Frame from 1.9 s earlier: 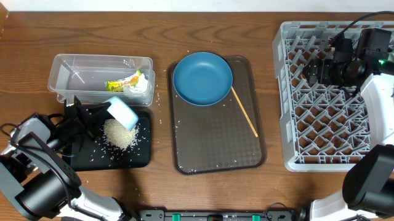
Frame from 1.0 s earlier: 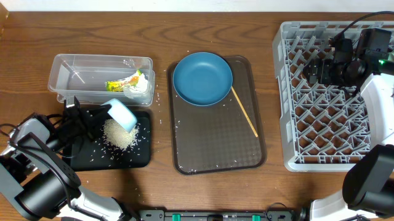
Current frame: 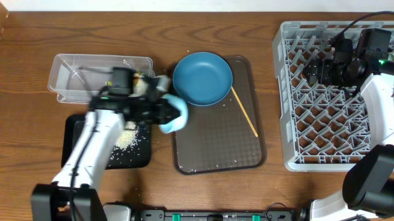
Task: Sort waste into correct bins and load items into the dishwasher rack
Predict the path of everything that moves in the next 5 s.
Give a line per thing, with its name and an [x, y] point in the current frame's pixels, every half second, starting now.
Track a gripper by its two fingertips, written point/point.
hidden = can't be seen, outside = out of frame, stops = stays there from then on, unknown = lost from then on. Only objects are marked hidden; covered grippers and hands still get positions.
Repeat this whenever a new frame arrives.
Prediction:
small light blue bowl: [174, 114] [211, 117] [231, 121] stops
left gripper: [175, 109]/[179, 114] [211, 113]/[213, 118] [219, 115]/[217, 120] [165, 110]/[163, 128] [129, 116]/[131, 129] [117, 117]/[117, 128] [109, 117]/[106, 127] [107, 114]/[102, 124] [109, 111]/[102, 121] stops
right gripper: [305, 76]/[305, 68] [305, 76]/[305, 68] [305, 76]/[305, 68] [296, 74]/[296, 65] [263, 97]/[258, 87] [253, 107]/[247, 98] [249, 112]/[244, 105] stops

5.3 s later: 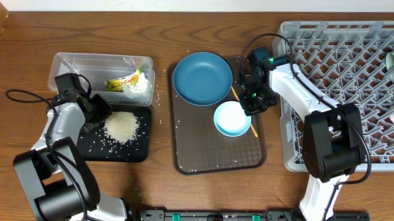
small light blue bowl: [232, 119] [239, 106] [272, 73] [315, 36] hidden hidden hidden [369, 59] stops
dark blue plate: [203, 79] [201, 79] [201, 79] [201, 79] [201, 79] [201, 79] [201, 79] [201, 79] [201, 79] [202, 80] [211, 81]
left gripper: [110, 107]/[103, 118] [108, 112]/[106, 122] [109, 115]/[109, 124] stops
right gripper: [248, 114]/[243, 107] [254, 102]/[250, 95] [285, 75]/[281, 68] [340, 36]/[337, 31] [363, 27]/[361, 23] [363, 38]/[363, 33] [363, 49]/[365, 44] [347, 55]/[348, 46] [293, 62]/[289, 49] [232, 80]/[226, 69] [235, 78]/[230, 72]

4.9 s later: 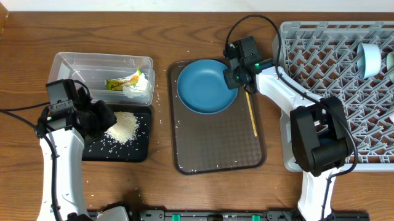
dark blue plate: [207, 87] [228, 60] [315, 43] [360, 36] [354, 42] [347, 48] [338, 55] [333, 58] stops
right gripper: [231, 83]/[226, 77] [251, 59]/[246, 53] [311, 44]/[308, 37] [341, 40]/[339, 34] [336, 43]/[336, 37] [332, 47]/[333, 40] [324, 52]/[327, 46] [315, 59]/[325, 49] [291, 70]/[289, 50] [269, 86]/[262, 68] [248, 102]/[240, 89]

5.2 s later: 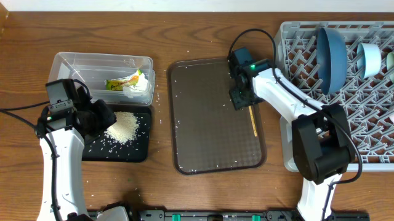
left gripper: [113, 115]/[112, 124] [113, 115]/[112, 124] [113, 115]/[112, 124] [113, 115]/[112, 124] [113, 115]/[112, 124] [113, 115]/[112, 124] [113, 114]/[113, 123] [127, 109]/[129, 124] [138, 110]/[143, 131] [116, 113]/[134, 131] [103, 119]/[132, 129]
right gripper: [241, 108]/[232, 96] [244, 109]/[234, 103] [244, 110]/[237, 107] [247, 110]/[242, 110] [263, 106]/[258, 104] [279, 102]/[275, 99] [292, 98]/[288, 92] [285, 90]/[283, 73] [288, 85]/[289, 62] [295, 110]/[298, 84] [292, 145]/[295, 124]

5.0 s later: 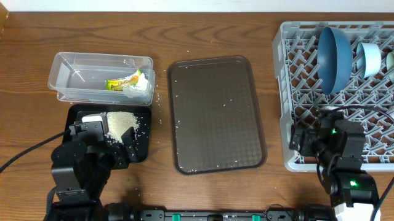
left gripper: [102, 119]/[132, 129] [102, 119]/[132, 129] [102, 119]/[132, 129] [102, 119]/[132, 129] [102, 119]/[132, 129] [102, 119]/[132, 129] [102, 119]/[132, 129] [102, 119]/[132, 129] [100, 121]/[133, 129] [93, 127]/[137, 128] [102, 125]/[139, 125]
right gripper: [292, 147]/[295, 126] [291, 160]/[292, 139] [291, 160]/[292, 139] [291, 142]/[311, 131] [291, 125]/[329, 124] stops

